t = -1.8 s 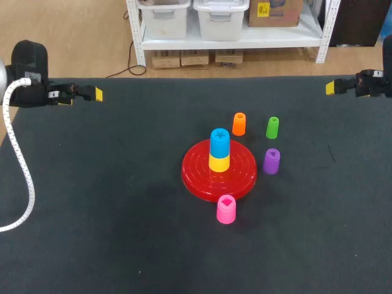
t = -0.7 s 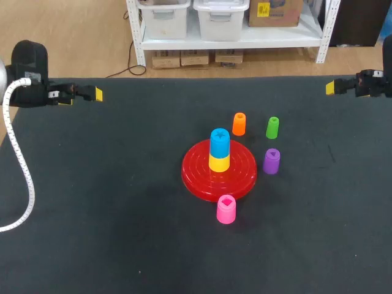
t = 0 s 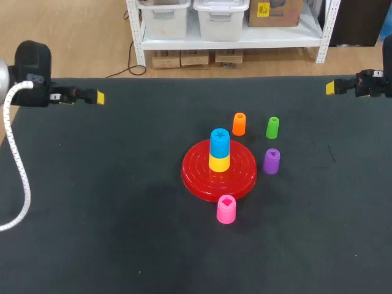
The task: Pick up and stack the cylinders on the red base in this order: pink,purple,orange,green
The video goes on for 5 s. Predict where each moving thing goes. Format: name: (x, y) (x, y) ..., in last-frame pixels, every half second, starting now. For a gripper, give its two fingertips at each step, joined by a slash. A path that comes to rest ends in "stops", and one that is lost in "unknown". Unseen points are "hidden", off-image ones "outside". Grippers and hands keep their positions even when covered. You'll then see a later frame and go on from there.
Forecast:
robot's left gripper: (73, 100)/(101, 100) (128, 98)/(154, 116) (145, 113)/(157, 145) (147, 115)/(139, 151) (135, 113)/(131, 142) (136, 112)/(136, 142) stops
robot's right gripper: (329, 91)/(357, 93) (329, 91)/(357, 93) (329, 91)/(357, 93) (329, 91)/(357, 93) (329, 91)/(357, 93) (329, 91)/(357, 93) (329, 91)/(357, 93) (329, 91)/(357, 93) (300, 106)/(327, 99) (256, 152)/(277, 130) (241, 194)/(248, 165)

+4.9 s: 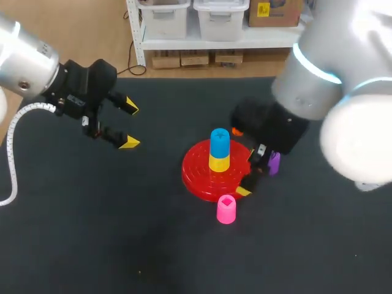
pink cylinder: (227, 209) (227, 209) (227, 209) (227, 209) (227, 209) (227, 209) (228, 208) (235, 186) (235, 126) (227, 124) (222, 127)
robot's right gripper: (241, 191)/(251, 162) (233, 198)/(237, 166) (235, 199)/(238, 166) (226, 216)/(228, 182) (221, 220)/(223, 185) (223, 214)/(226, 187) (226, 209)/(228, 196) (233, 188)/(236, 175) (233, 116)/(238, 103) (222, 124)/(227, 112) (220, 123)/(225, 111)

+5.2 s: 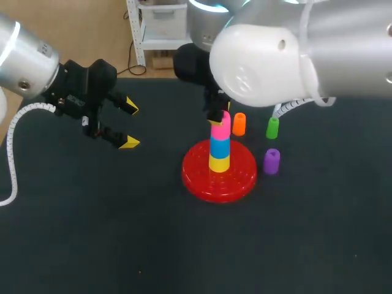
robot's right gripper: (218, 123)/(223, 112) (216, 124)/(221, 113) (220, 127)/(226, 116) (216, 127)/(222, 116) (231, 127)/(247, 96) (273, 150)/(292, 123) (272, 153)/(291, 127) (268, 159)/(287, 134) (266, 160)/(286, 138) (270, 155)/(279, 145) (269, 160)/(281, 147)

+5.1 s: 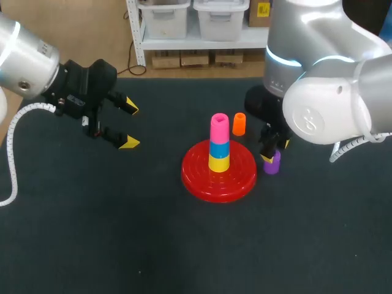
purple cylinder: (272, 162) (271, 148) (254, 103) (232, 101) (222, 110) stops
robot's right gripper: (269, 160)/(281, 148) (274, 145)/(282, 137) (256, 94)/(265, 86) (224, 94)/(232, 85) (220, 107)/(228, 97) (220, 108)/(227, 99) (218, 111)/(225, 102) (215, 107)/(223, 98) (236, 78)/(263, 58) (238, 107)/(264, 90) (229, 122)/(252, 105)

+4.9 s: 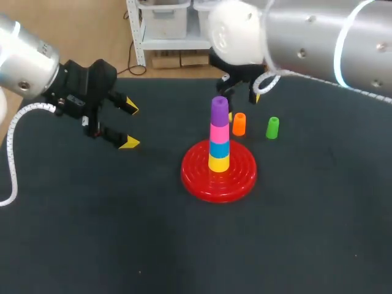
orange cylinder: (239, 124) (239, 124) (239, 124) (240, 124) (247, 97) (234, 71) (227, 83) (219, 90) (220, 91) (220, 92) (219, 94)
robot's right gripper: (230, 119)/(253, 103) (231, 125)/(254, 110) (233, 124)/(250, 113) (239, 121)/(246, 117) (245, 93)/(253, 87) (230, 60)/(238, 53) (224, 82)/(231, 74) (216, 86)/(223, 78) (222, 86)/(229, 78) (217, 89)/(224, 81) (219, 93)/(226, 86)

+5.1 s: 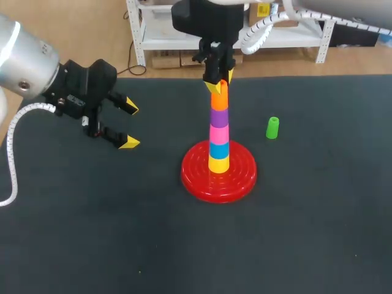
green cylinder: (273, 128) (273, 128) (273, 128) (273, 128) (273, 128) (273, 128) (275, 116) (268, 78) (247, 54) (229, 66) (226, 72)
robot's right gripper: (217, 91)/(224, 84) (243, 55)/(270, 39) (272, 103)/(303, 91) (266, 127)/(295, 116) (266, 126)/(288, 118) (268, 126)/(281, 121) (273, 119)/(282, 116) (270, 67)/(279, 63) (240, 45)/(248, 38) (224, 64)/(231, 56) (224, 69)/(232, 62)

